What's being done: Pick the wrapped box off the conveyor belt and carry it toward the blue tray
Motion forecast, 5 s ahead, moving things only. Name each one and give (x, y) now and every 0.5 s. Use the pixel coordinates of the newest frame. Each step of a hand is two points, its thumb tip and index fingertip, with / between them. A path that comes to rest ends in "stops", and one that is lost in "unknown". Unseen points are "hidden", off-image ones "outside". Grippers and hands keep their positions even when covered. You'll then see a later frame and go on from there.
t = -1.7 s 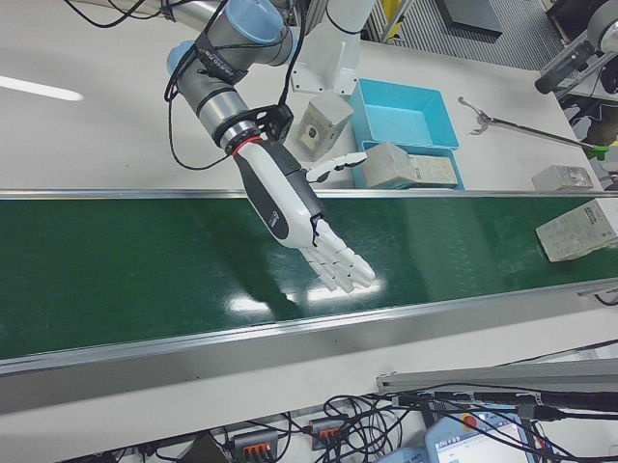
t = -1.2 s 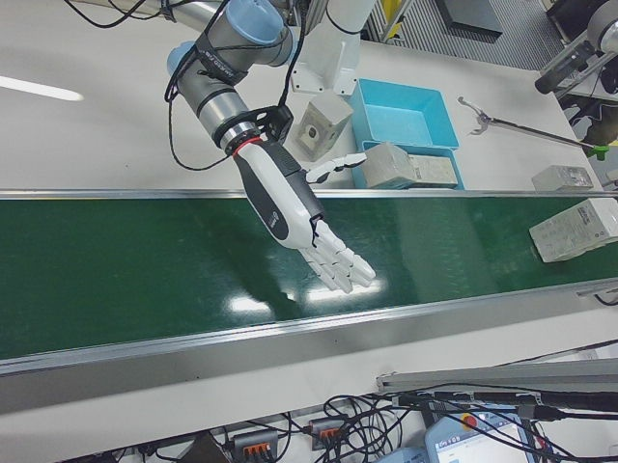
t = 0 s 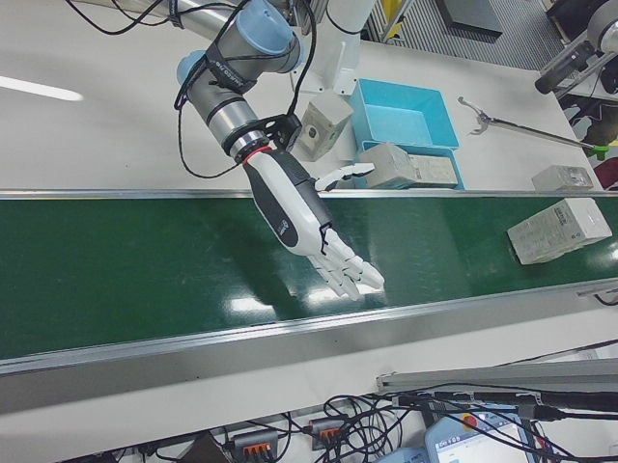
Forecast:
white wrapped box: (559, 231) (550, 231) (541, 232) (532, 232) (522, 232) (511, 233) (499, 233) (487, 234) (475, 234) (463, 235) (452, 235)
white five-fingered robot hand: (374, 167)/(383, 283) (368, 154)/(381, 272) (363, 140)/(378, 261) (359, 130)/(376, 252) (364, 135)/(380, 257) (370, 145)/(386, 264) (377, 157)/(393, 272) (382, 167)/(398, 278) (384, 169)/(400, 278) (384, 173)/(399, 279) (384, 176)/(398, 280)

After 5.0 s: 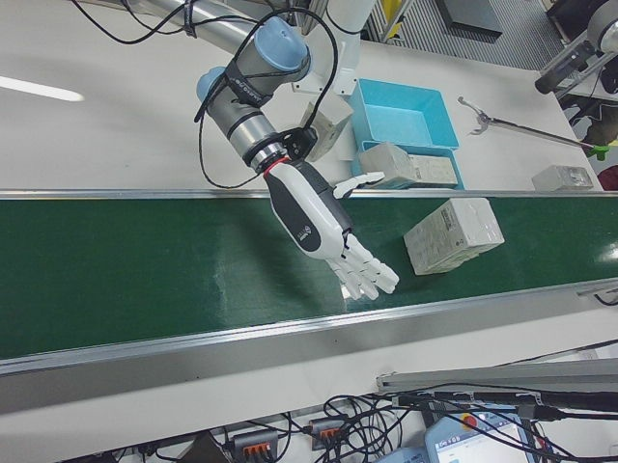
white wrapped box: (453, 235) (442, 236) (430, 237) (418, 237) (406, 235) (395, 233) (383, 230) (387, 206) (401, 170) (422, 130) (442, 90)
white five-fingered robot hand: (384, 176)/(398, 280) (384, 176)/(397, 280) (383, 177)/(396, 280) (382, 179)/(395, 281) (381, 180)/(395, 277) (380, 180)/(395, 272) (380, 180)/(395, 267) (390, 158)/(397, 239) (405, 125)/(405, 200) (422, 84)/(428, 157) (439, 43)/(450, 113)

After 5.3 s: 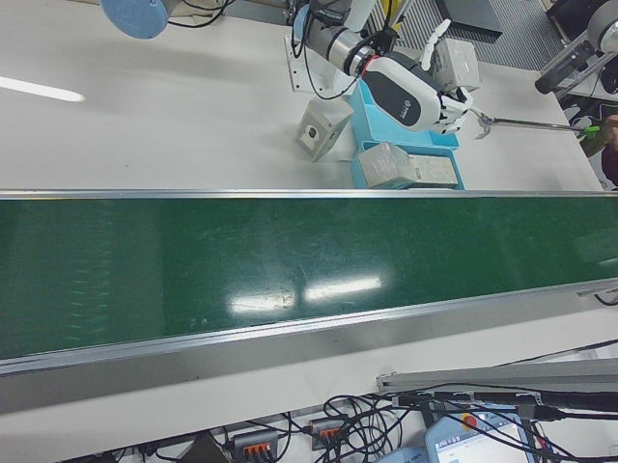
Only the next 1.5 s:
white wrapped box: (454, 68) (449, 121) (451, 156) (462, 161)
green-handled reacher tool: (531, 123) (536, 125) (540, 132) (542, 146)
white five-fingered robot hand: (449, 20)/(463, 89) (457, 37)/(486, 108) (452, 64)/(489, 135) (428, 110)/(459, 177)
human hand: (603, 124)/(601, 134) (607, 133)/(602, 142) (609, 139)/(602, 148) (607, 141)/(599, 149)

